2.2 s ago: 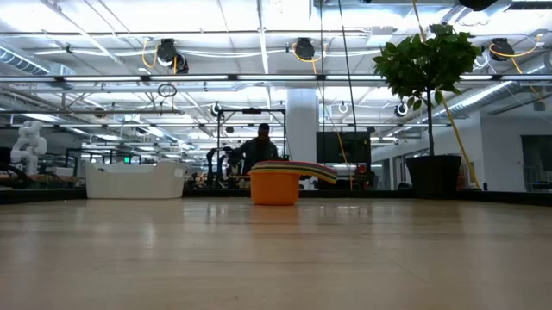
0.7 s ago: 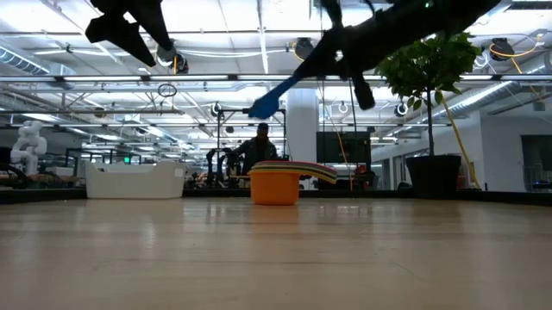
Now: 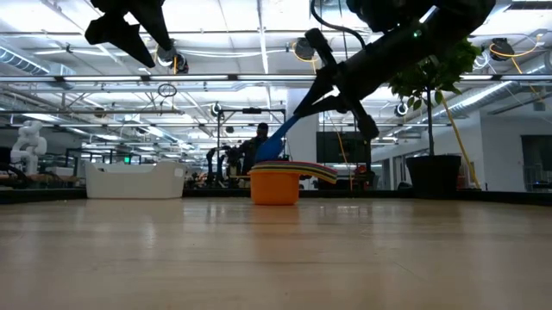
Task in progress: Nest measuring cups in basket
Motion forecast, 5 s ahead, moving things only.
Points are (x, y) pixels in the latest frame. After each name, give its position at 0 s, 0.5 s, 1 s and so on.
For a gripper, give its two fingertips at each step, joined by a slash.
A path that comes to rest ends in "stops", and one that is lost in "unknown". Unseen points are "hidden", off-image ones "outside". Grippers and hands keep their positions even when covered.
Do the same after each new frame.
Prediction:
blue measuring cup: (275, 143) (279, 144) (281, 146) (283, 148) (285, 159) stops
robot's left gripper: (155, 67)/(170, 51) (155, 67)/(170, 50) (155, 67)/(170, 50) (155, 67)/(170, 50) (156, 66)/(171, 50) (156, 66)/(172, 50) (157, 67)/(172, 50) (191, 68)/(201, 49) (263, 94)/(266, 89) (253, 148)/(254, 147) (259, 151)/(260, 150)
robot's right gripper: (297, 115)/(297, 115) (300, 119)/(301, 120) (300, 119)/(304, 126) (303, 125)/(313, 138) (316, 127)/(333, 144) (337, 133)/(362, 151) (332, 137)/(355, 158) (355, 159)/(375, 185) (356, 162)/(376, 187) (359, 167)/(380, 192) (358, 167)/(379, 192)

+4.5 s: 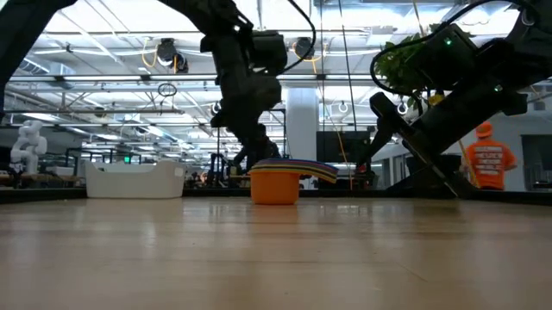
blue measuring cup: (286, 163) (286, 163) (285, 163) (277, 163) (268, 163) (264, 163) (263, 162) (260, 160) (255, 152) (251, 148) (258, 124)
orange stack of nested measuring cups: (280, 182) (280, 182) (279, 182) (272, 182) (263, 182) (259, 182) (258, 181) (255, 180) (252, 175) (249, 172) (257, 148)
robot's left gripper: (253, 148)/(254, 147) (259, 151)/(260, 150) (263, 158)/(264, 158) (260, 161)/(261, 160) (249, 170)/(251, 169) (250, 170)/(251, 169) (249, 171)/(250, 170) (249, 171)/(250, 170) (246, 169)/(249, 166) (217, 140)/(227, 130) (199, 83)/(207, 77)
robot's right gripper: (359, 167)/(380, 192) (358, 167)/(379, 192) (356, 166)/(375, 190) (318, 164)/(335, 189) (305, 159)/(319, 190) (305, 159)/(319, 190) (286, 158)/(301, 189) (283, 157)/(294, 183) (282, 153)/(286, 165) (279, 148)/(281, 156) (272, 118)/(274, 126)

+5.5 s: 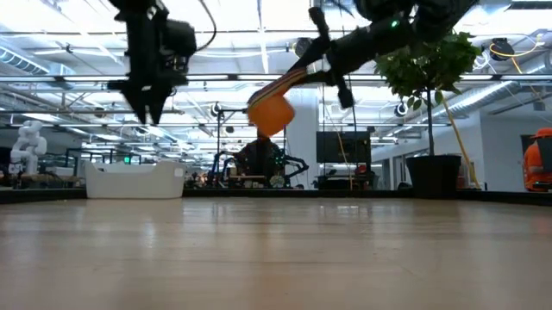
blue measuring cup: (273, 86) (291, 86) (291, 84) (289, 76) (288, 70) (280, 62) (256, 52) (227, 54) (219, 87) (219, 95) (215, 102)
orange stack of nested measuring cups: (273, 108) (292, 106) (292, 102) (289, 93) (288, 87) (280, 81) (255, 72) (226, 75) (217, 106) (218, 114) (214, 120)
white plastic basket: (135, 181) (135, 181) (144, 181) (157, 181) (166, 181) (166, 181) (185, 165) (212, 140) (226, 124) (227, 128) (225, 132)
robot's left gripper: (147, 123)/(158, 122) (146, 153)/(170, 153) (169, 179)/(183, 179) (209, 147)/(223, 140) (132, 140)/(150, 142) (108, 170)/(129, 172) (135, 176)/(136, 175) (167, 147)/(167, 147) (188, 131)/(188, 131) stops
robot's right gripper: (287, 76)/(289, 82) (309, 75)/(312, 81) (307, 73)/(309, 79) (306, 65)/(308, 71) (305, 57)/(306, 64) (299, 49)/(300, 56) (284, 25)/(285, 32) (247, 43)/(249, 50) (235, 77)/(237, 84) (240, 88)/(243, 95) (240, 90)/(247, 104)

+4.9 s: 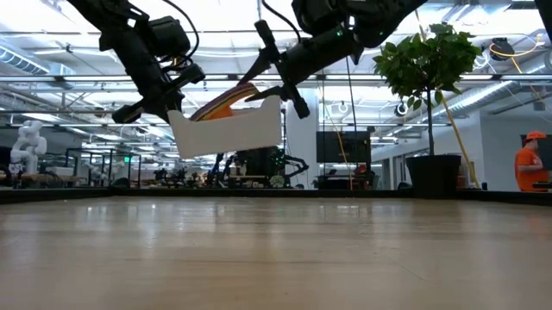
blue measuring cup: (217, 101) (207, 109) (196, 117) (185, 128) (175, 146) (167, 161) stops
orange stack of nested measuring cups: (216, 119) (204, 125) (192, 131) (179, 139) (166, 156) (156, 170) stops
white plastic basket: (227, 131) (220, 134) (213, 138) (203, 144) (184, 160) (169, 174) (170, 177) stops
robot's left gripper: (186, 132)/(186, 131) (181, 133)/(181, 133) (177, 137)/(177, 137) (163, 144)/(163, 144) (141, 152)/(141, 152) (134, 165)/(134, 165) (132, 166)/(137, 165) (126, 160)/(145, 156) (145, 112)/(157, 108) (144, 55)/(144, 54) (130, 57)/(131, 56)
robot's right gripper: (240, 90)/(247, 103) (243, 93)/(251, 108) (250, 92)/(258, 106) (263, 77)/(271, 91) (275, 84)/(283, 98) (276, 87)/(285, 101) (275, 86)/(284, 101) (271, 79)/(279, 94) (233, 60)/(239, 75) (222, 128)/(222, 129) (214, 154)/(214, 154)

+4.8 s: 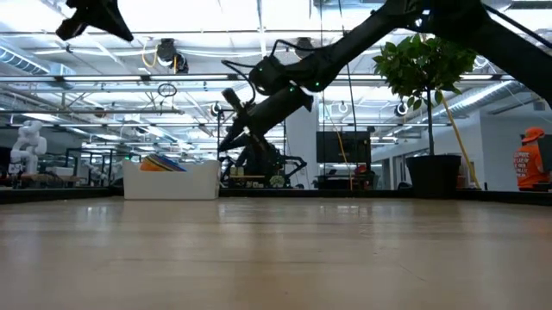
robot's left gripper: (134, 42)/(134, 41) (141, 54)/(142, 53) (143, 48)/(143, 47) (145, 50)/(146, 48) (148, 54)/(149, 52) (156, 46)/(157, 44) (150, 38)/(151, 36) (140, 32)/(140, 29) (169, 6)/(169, 5) (159, 76)/(158, 74) (158, 82)/(158, 82)
robot's right gripper: (221, 150)/(221, 150) (208, 154)/(208, 154) (226, 140)/(226, 140) (232, 163)/(232, 163) (215, 161)/(215, 161) (202, 144)/(202, 144) (210, 62)/(210, 62) (283, 2)/(283, 2) (333, 18)/(333, 18) (371, 55)/(371, 55) (403, 50)/(403, 50)

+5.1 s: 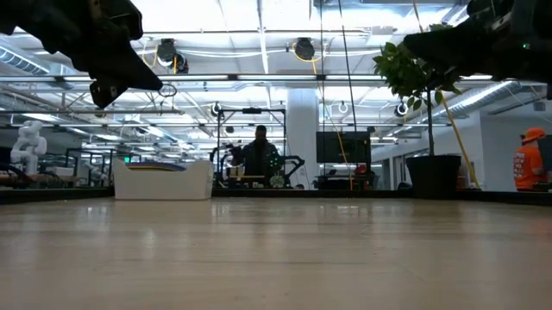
robot's left gripper: (161, 84)/(161, 84) (166, 81)/(166, 80) (168, 82)/(168, 81) (169, 84)/(169, 83) (169, 85)/(169, 85) (160, 66)/(160, 65) (138, 54)/(138, 53) (126, 75)/(125, 75) (122, 73)/(121, 72) (138, 70)/(137, 70) (136, 75)/(136, 75)
robot's right gripper: (405, 51)/(405, 51) (411, 56)/(411, 56) (416, 61)/(416, 61) (431, 80)/(431, 80) (430, 99)/(430, 99) (430, 109)/(430, 109) stops

